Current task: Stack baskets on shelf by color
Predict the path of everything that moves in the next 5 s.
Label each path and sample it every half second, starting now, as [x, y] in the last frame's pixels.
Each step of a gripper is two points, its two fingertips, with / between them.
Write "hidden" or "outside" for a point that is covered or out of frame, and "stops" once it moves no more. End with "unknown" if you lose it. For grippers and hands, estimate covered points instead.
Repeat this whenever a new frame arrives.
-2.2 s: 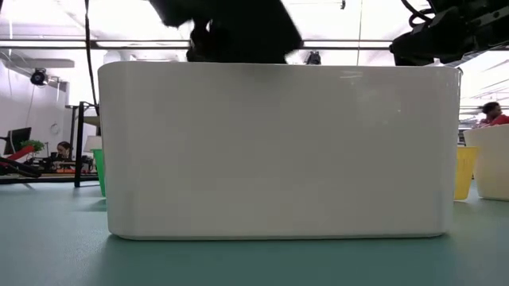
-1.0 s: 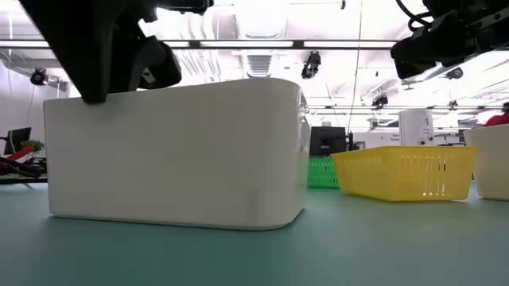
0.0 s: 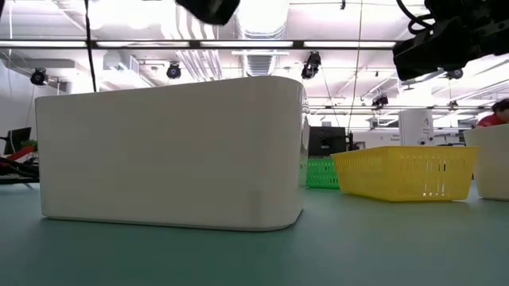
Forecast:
white plastic bin: [173, 154] [173, 154] [173, 154] [168, 154] [157, 153] [317, 71] [185, 3] [153, 17] [127, 61] [122, 81] [125, 86]
robot's left gripper: outside [293, 36]/[302, 28] [287, 69]/[323, 38] [266, 132]/[302, 111] [284, 129]/[292, 124] outside outside outside [113, 47]/[113, 47] [115, 66]/[115, 66] [120, 79]/[120, 79]
robot's right gripper: [386, 68]/[386, 68] [386, 66]/[385, 66] [386, 66]/[385, 66] [386, 65]/[386, 66] [385, 65]/[385, 66] [385, 65]/[385, 65] [384, 63]/[384, 63] [379, 45]/[379, 45] stops

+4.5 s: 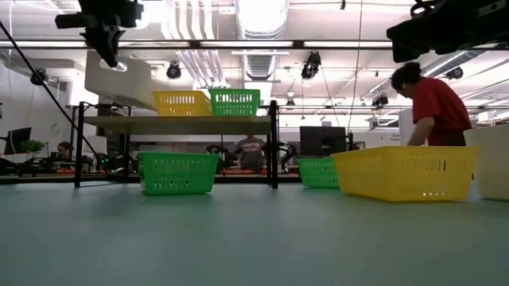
white plastic bin: [122, 81] [125, 86] [128, 91] [130, 96] [130, 98] stops
robot's left gripper: [115, 66]/[115, 66] [120, 79]/[120, 79] [125, 81]/[125, 81] [126, 80]/[125, 81] [131, 74]/[127, 75] [163, 58]/[164, 58] [159, 74]/[159, 74] [136, 79]/[136, 79] [124, 80]/[124, 80] [149, 70]/[149, 70] [207, 0]/[207, 0]

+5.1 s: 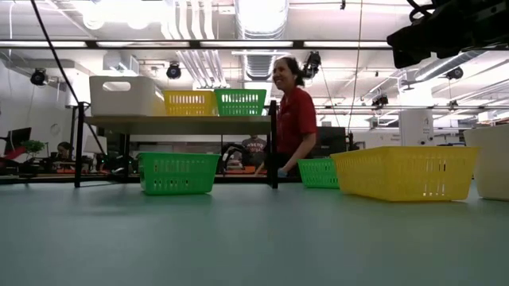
robot's right gripper: [379, 48]/[379, 48] [374, 44]/[374, 44] [345, 54]/[345, 54] [334, 56]/[334, 56] [328, 60]/[328, 60] [300, 81]/[300, 81] [273, 97]/[273, 97] [273, 96]/[273, 96] [261, 94]/[260, 95] [231, 102]/[230, 103] [203, 126]/[202, 126]

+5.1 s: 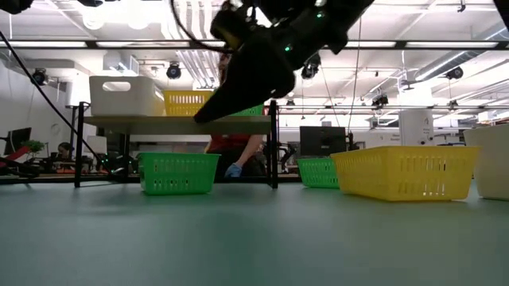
green slotted basket: [178, 173] [178, 173] [178, 173] [192, 150] [223, 96] [248, 58] [265, 38] [253, 51] [242, 65] [239, 74] [242, 82]
robot's right gripper: [194, 130]/[194, 129] [168, 165]/[171, 161] [170, 171]/[171, 168] [177, 161]/[177, 161] [214, 86]/[214, 86] [242, 16]/[242, 16] [252, 33]/[252, 33] [235, 36]/[235, 36] [225, 63]/[225, 63] [228, 70]/[228, 70] [233, 76]/[233, 76]

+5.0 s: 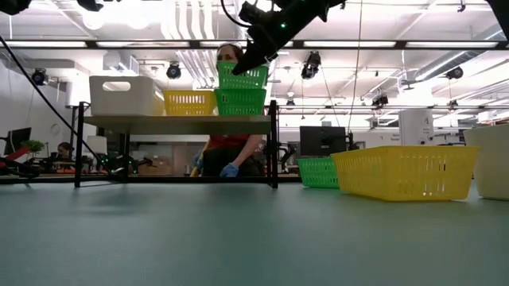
green slotted basket: [242, 82] [241, 87] [240, 96] [239, 100] stops
robot's right gripper: [233, 76]/[233, 76] [232, 75]/[232, 75] [230, 74]/[232, 73] [231, 67]/[233, 67] [233, 60]/[234, 60] [226, 43]/[226, 43] [229, 46]/[229, 46] [229, 58]/[229, 58] [224, 68]/[224, 68] [237, 91]/[237, 91] [241, 93]/[241, 93]

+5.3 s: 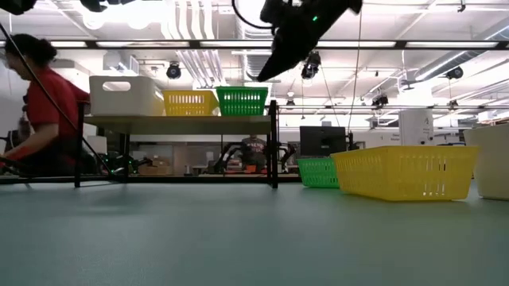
robot's left gripper: outside outside [211, 1]/[211, 1] [205, 89]/[205, 89] [195, 65]/[195, 65] [117, 58]/[117, 58] outside outside outside outside outside
robot's right gripper: [254, 86]/[254, 86] [300, 86]/[300, 86] [295, 59]/[295, 59] [313, 76]/[313, 76] [344, 93]/[337, 96] [347, 79]/[339, 83] [325, 49]/[318, 51] [323, 67]/[316, 66] stops

